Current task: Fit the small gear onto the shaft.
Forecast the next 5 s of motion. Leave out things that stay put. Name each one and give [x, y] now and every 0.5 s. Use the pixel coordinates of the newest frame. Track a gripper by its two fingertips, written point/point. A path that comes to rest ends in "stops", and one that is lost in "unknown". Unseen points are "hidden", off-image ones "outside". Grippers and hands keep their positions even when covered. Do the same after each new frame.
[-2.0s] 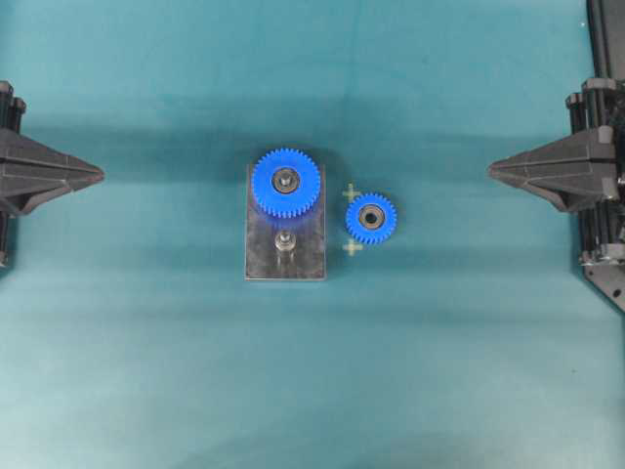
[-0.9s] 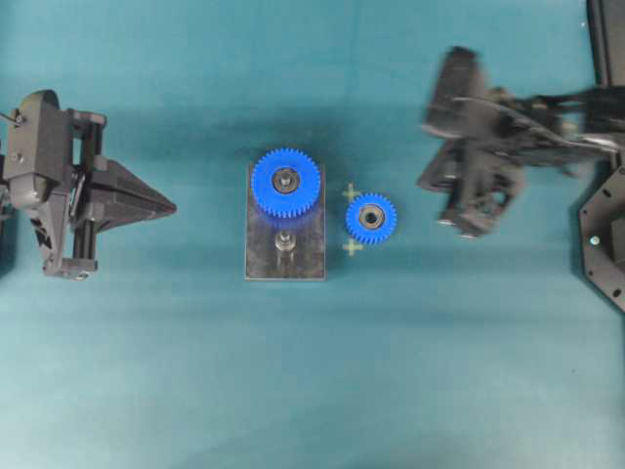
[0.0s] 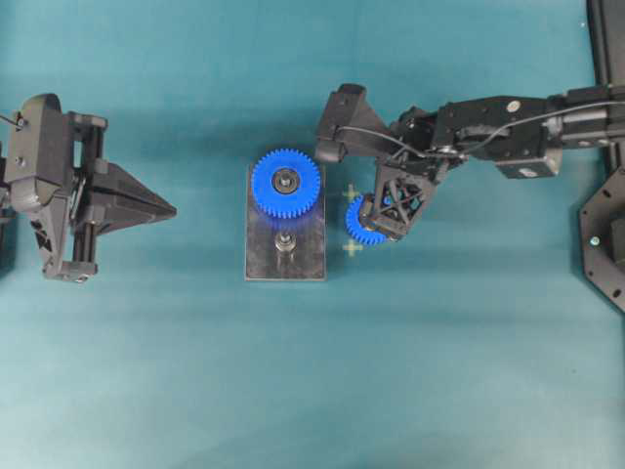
small blue gear: [371, 218] [371, 218] [347, 230] [293, 235] [283, 235] stops
robot's right gripper: [366, 221]/[383, 173] [374, 216]/[382, 191] [345, 228]/[350, 207] [288, 233]/[293, 211] [286, 231]/[291, 209] [286, 232]/[291, 208] [283, 233]/[292, 191] [283, 208]/[283, 208] [321, 227]/[321, 227] [299, 214]/[299, 214] [273, 210]/[273, 210]

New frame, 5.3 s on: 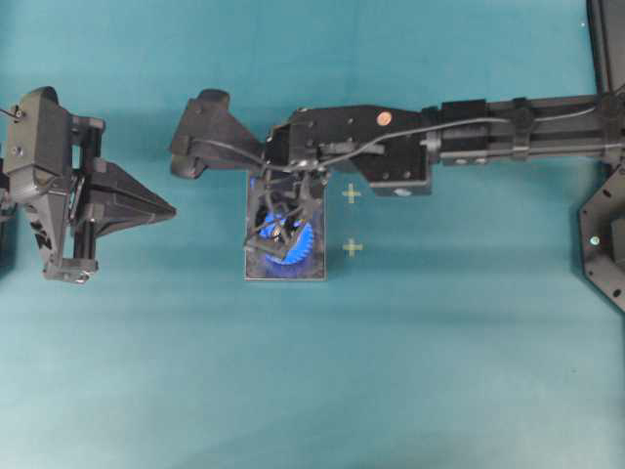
robot's right gripper: [287, 210]/[287, 210] [313, 234]/[313, 234] [276, 208]/[276, 208] [302, 220]/[302, 220] [287, 212]/[287, 212] [298, 229]/[298, 229] [315, 264]/[315, 264] [296, 259]/[296, 259] [281, 228]/[281, 228] [286, 209]/[286, 209] [337, 238]/[337, 238]

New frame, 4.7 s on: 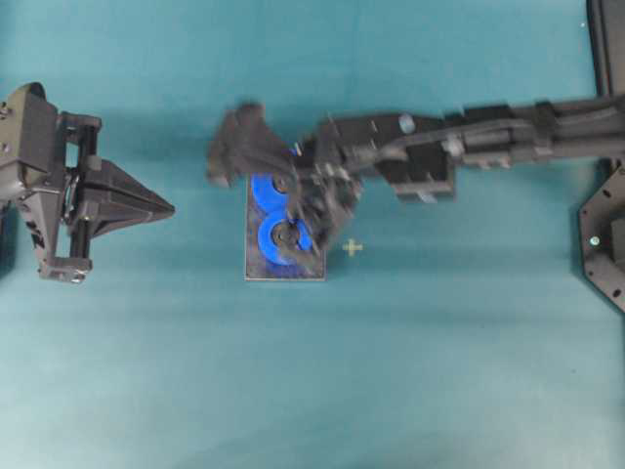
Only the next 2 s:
robot's right gripper: [317, 231]/[317, 231] [357, 224]/[357, 224] [376, 219]/[376, 219] [391, 228]/[395, 202] [398, 238]/[405, 198]

